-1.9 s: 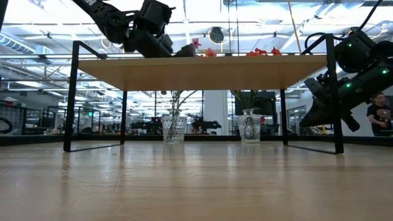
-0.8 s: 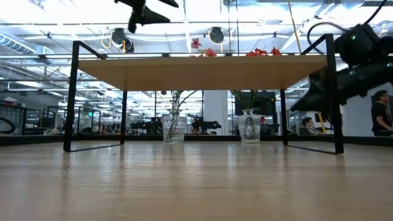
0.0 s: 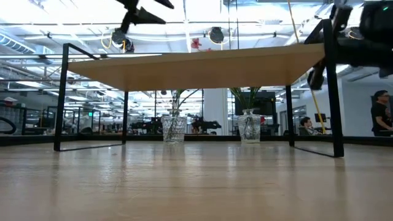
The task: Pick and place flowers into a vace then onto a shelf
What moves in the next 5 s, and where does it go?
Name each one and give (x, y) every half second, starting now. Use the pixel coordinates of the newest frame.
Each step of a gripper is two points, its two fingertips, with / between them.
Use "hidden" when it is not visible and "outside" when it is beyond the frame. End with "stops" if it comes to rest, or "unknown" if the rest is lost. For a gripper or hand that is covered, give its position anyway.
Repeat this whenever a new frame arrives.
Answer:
robot's left gripper: (166, 22)/(174, 7) (170, 17)/(177, 3) (169, 27)/(174, 15) (168, 32)/(174, 20) (167, 34)/(173, 22) (166, 37)/(172, 25) (165, 39)/(172, 27) (165, 41)/(171, 30) stops
robot's right gripper: (288, 59)/(288, 59) (300, 50)/(300, 50) (318, 52)/(318, 52) (290, 67)/(290, 67) (293, 104)/(296, 107) (282, 108)/(289, 113) (279, 115)/(287, 122) (272, 104)/(276, 111) (263, 105)/(264, 111) (255, 109)/(256, 113) (253, 113)/(256, 116)

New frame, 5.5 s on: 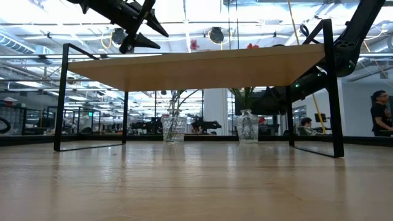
clear glass vase with oval pattern: (247, 127) (248, 127) (248, 127) (248, 127) (246, 126) (247, 123) (251, 109) (255, 96) (257, 82) (258, 68) (256, 73)
bouquet of red, pink and yellow flowers: (243, 78) (243, 78) (243, 78) (242, 78) (240, 79) (244, 76) (249, 60) (255, 45) (255, 34) (253, 24) (252, 26)
bunch of red flowers with green stems: (184, 80) (184, 80) (184, 80) (184, 80) (183, 80) (184, 80) (188, 78) (193, 77) (197, 77) (200, 77) (200, 77)
robot's left gripper: (161, 47)/(169, 36) (160, 49)/(168, 38) (159, 50)/(167, 39) (158, 51)/(167, 40) (158, 51)/(166, 41) (156, 52)/(165, 43) stops
robot's right gripper: (250, 113)/(253, 117) (252, 111)/(257, 115) (248, 112)/(252, 115) (243, 114)/(247, 116) (240, 118)/(244, 121) (242, 115)/(244, 116) (247, 99)/(250, 100) (252, 86)/(255, 88) (254, 72)/(257, 74) (252, 59)/(255, 62) (251, 57)/(253, 60)

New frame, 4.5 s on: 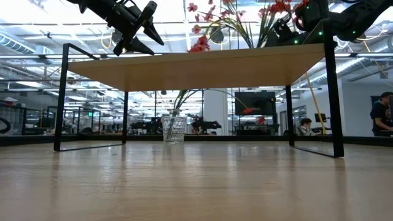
clear glass vase with oval pattern: (258, 68) (256, 73) (255, 74) (254, 69) (256, 73) (260, 66) (265, 60) (258, 66) (254, 67) (241, 66) (228, 65)
bouquet of red, pink and yellow flowers: (253, 24) (252, 26) (251, 27) (250, 25) (252, 25) (256, 17) (262, 6) (256, 14) (254, 15) (241, 16) (228, 17)
bunch of red flowers with green stems: (200, 77) (200, 77) (199, 78) (196, 80) (198, 79) (206, 75) (215, 72) stops
robot's right gripper: (252, 59)/(255, 62) (251, 57)/(253, 60) (253, 64)/(255, 67) (250, 60)/(252, 63) (255, 61)/(259, 63) (258, 54)/(262, 57) (260, 45)/(264, 48) (256, 55)/(259, 58) (251, 51)/(254, 55) (239, 55)/(242, 59) (225, 53)/(228, 56)

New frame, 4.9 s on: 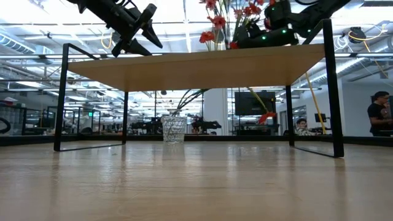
clear glass vase with oval pattern: (228, 65) (224, 66) (221, 67) stops
bouquet of red, pink and yellow flowers: (229, 17) (226, 19) (223, 21) (223, 21) (223, 21) (223, 21) (222, 21) (222, 21) (230, 19) (228, 20) (226, 18)
robot's left gripper: (154, 56)/(163, 47) (165, 42)/(171, 31) (174, 33)/(177, 26) (193, 33)/(195, 20) (194, 34)/(200, 12) (208, 36)/(215, 15) (209, 40)/(214, 28) (202, 52)/(206, 48) (197, 60)/(201, 56) (200, 60)/(203, 55) (206, 53)/(212, 41)
robot's right gripper: (228, 54)/(230, 57) (221, 56)/(224, 59) (221, 58)/(224, 62) (222, 60)/(224, 63) (222, 60)/(224, 64) (219, 60)/(222, 64) (219, 60)/(222, 64) (220, 60)/(223, 63) (222, 57)/(225, 61) stops

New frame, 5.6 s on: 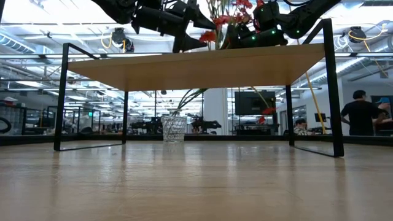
clear glass vase with oval pattern: (218, 66) (216, 66) (216, 66) (220, 66) (225, 66) (231, 67) (232, 67) (232, 67) (235, 62) (240, 52) (245, 41)
bouquet of red, pink and yellow flowers: (223, 15) (220, 14) (221, 14) (228, 14) (234, 14) (238, 17) (239, 17) (240, 16) (241, 13) (243, 7) (245, 2)
bunch of red flowers with green stems: (215, 74) (216, 74) (214, 76) (217, 82) (216, 85) (214, 83) (212, 83) (213, 83) stops
robot's left gripper: (208, 44)/(217, 27) (215, 43)/(222, 29) (214, 41)/(216, 38) (209, 56)/(210, 56) (198, 66)/(199, 66) (190, 74)/(190, 73) (185, 70)/(187, 69) (182, 66)/(189, 62) (177, 65)/(191, 58) (172, 53)/(189, 45) (165, 61)/(183, 55)
robot's right gripper: (218, 55)/(221, 60) (215, 53)/(218, 57) (215, 53)/(218, 58) (219, 53)/(222, 57) (225, 52)/(228, 56) (229, 55)/(232, 59) (229, 55)/(232, 59) (230, 56)/(234, 59) (236, 53)/(239, 57) (240, 53)/(244, 56) (246, 34)/(248, 38)

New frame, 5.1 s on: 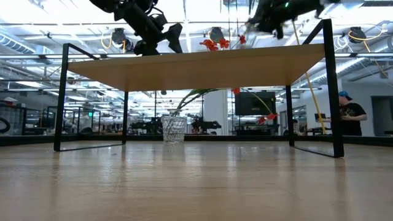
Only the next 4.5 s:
clear glass vase with oval pattern: (246, 39) (249, 12) (246, 20) (252, 30) (258, 40) (260, 40) (259, 39) (259, 38) (256, 39) (255, 39)
bouquet of red, pink and yellow flowers: (246, 1) hidden (233, 3) (243, 3) (252, 3) (255, 3) (255, 2) (254, 2) (249, 3) (246, 3)
robot's left gripper: (165, 61)/(183, 55) (168, 61)/(185, 53) (167, 54)/(184, 44) stops
robot's right gripper: (249, 25)/(251, 30) outside/(249, 6) (243, 7)/(244, 16) (251, 30)/(253, 38) (256, 44)/(259, 52) (255, 37)/(258, 48) (258, 29)/(261, 42) (257, 10)/(257, 27) (262, 6)/(261, 26) (281, 12)/(279, 32)

